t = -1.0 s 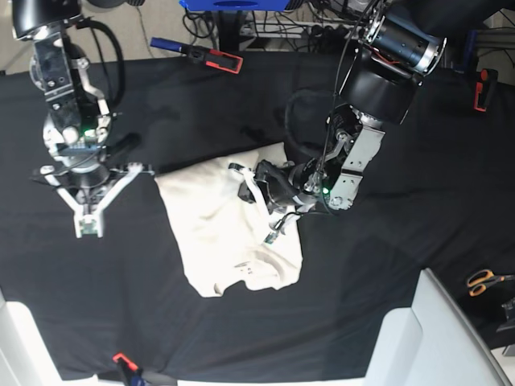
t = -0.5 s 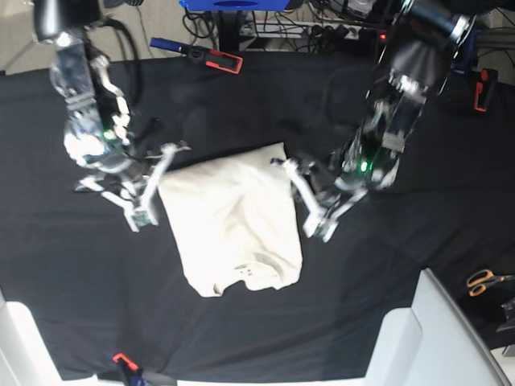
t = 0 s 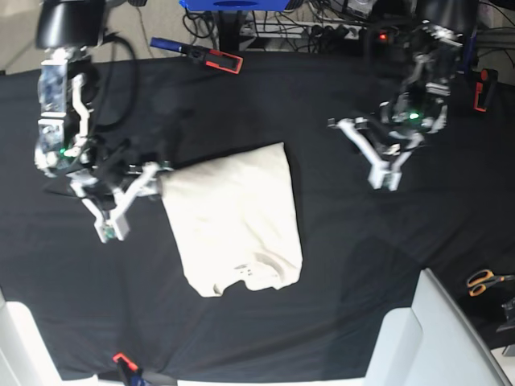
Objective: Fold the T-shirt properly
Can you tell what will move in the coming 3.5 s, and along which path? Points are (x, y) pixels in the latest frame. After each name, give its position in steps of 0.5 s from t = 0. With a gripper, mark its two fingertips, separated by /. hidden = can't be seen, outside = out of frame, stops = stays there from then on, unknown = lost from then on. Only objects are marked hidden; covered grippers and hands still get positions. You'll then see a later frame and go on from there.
white folded T-shirt: (233, 218) (233, 218) (228, 216) (224, 214) (224, 212) stops
robot's left gripper: (353, 151)/(352, 151) (369, 146)/(369, 146) (370, 147)/(369, 147) (370, 147)/(370, 147) (373, 151)/(373, 151) (347, 95)/(346, 95) outside (323, 8)/(323, 7)
robot's right gripper: (165, 198)/(138, 203) (174, 189)/(149, 192) (167, 179)/(165, 179) (166, 159)/(164, 159) (165, 148)/(146, 151) (111, 90)/(110, 90) outside outside

